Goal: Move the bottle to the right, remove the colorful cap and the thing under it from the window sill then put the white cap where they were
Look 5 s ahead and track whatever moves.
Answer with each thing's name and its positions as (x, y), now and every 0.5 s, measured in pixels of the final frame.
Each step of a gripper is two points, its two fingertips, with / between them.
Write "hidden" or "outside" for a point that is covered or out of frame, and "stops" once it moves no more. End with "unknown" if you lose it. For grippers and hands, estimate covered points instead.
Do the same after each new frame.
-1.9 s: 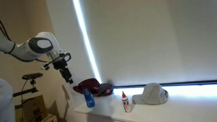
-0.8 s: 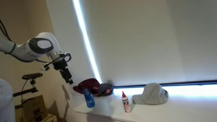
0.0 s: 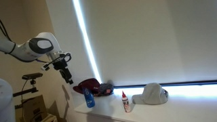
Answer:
gripper: (72, 83)/(69, 82) (73, 82)/(69, 81) (53, 77)/(54, 75) (34, 75)/(39, 71) (36, 74)/(41, 70) (38, 62)/(48, 56) (38, 61)/(47, 55) (60, 47)/(69, 41) (84, 55)/(94, 50) (87, 67)/(98, 63) (100, 66)/(111, 61)

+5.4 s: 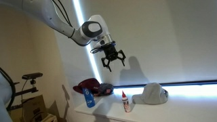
gripper: (112, 71)/(124, 66) (112, 76)/(124, 72) (117, 82)/(130, 79) (114, 88)/(126, 85) (115, 93)/(128, 90) (116, 92)/(128, 89) (117, 93)/(130, 90) (117, 100)/(130, 98) stops

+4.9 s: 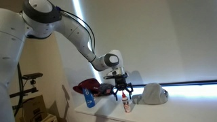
white bottle with red nozzle: (126, 103) (126, 103) (125, 103) (137, 85) (150, 66) (147, 49) (163, 37) (182, 33) (191, 57) (190, 94) (191, 110)
gripper: (118, 100)/(130, 98) (119, 101)/(130, 99) (122, 101)/(128, 101) (130, 96)/(136, 94) (146, 68)/(152, 64) (143, 50)/(151, 47) (157, 39)/(166, 35) (176, 30)/(186, 24) (183, 51)/(197, 47) (169, 66)/(189, 63) (165, 70)/(186, 68)

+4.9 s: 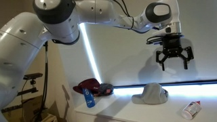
maroon cap: (88, 87) (88, 87) (88, 87) (88, 87) (88, 87) (88, 87) (88, 87) (88, 87) (87, 87) (78, 91) hidden
blue can: (88, 97) (88, 97) (88, 97) (88, 97) (88, 97) (88, 97) (88, 97) (88, 97) (88, 97) (83, 98) (60, 121)
gripper: (165, 71)/(186, 69) (164, 71)/(184, 69) (137, 81)/(150, 80) (130, 82)/(142, 82) (116, 85)/(125, 83) (113, 75)/(119, 72) (119, 73)/(122, 70) (128, 77)/(127, 74) (107, 86)/(108, 85) (86, 81)/(88, 81) (86, 81)/(88, 81)

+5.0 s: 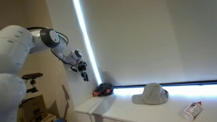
gripper: (86, 81)/(88, 81) (86, 81)/(88, 81) (93, 84)/(96, 82) (108, 92)/(112, 88) (112, 89)/(117, 84) (131, 82)/(137, 75) (135, 81)/(143, 74) (146, 87)/(156, 82) (146, 89)/(157, 84) (148, 91)/(155, 89) (151, 89)/(152, 88)

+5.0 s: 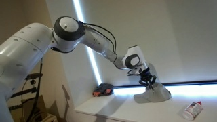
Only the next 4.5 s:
white cap: (154, 94) (139, 81) (125, 68) (112, 71) (103, 76) (101, 84) (100, 93) (99, 95) (98, 98) (98, 99)
gripper: (151, 89)/(152, 88) (144, 69)/(144, 68) (123, 60)/(124, 60) (108, 67)/(108, 67) (101, 67)/(101, 67) (102, 76)/(102, 76) (99, 89)/(99, 89) (99, 91)/(99, 91) (100, 88)/(102, 88) (111, 78)/(115, 76)

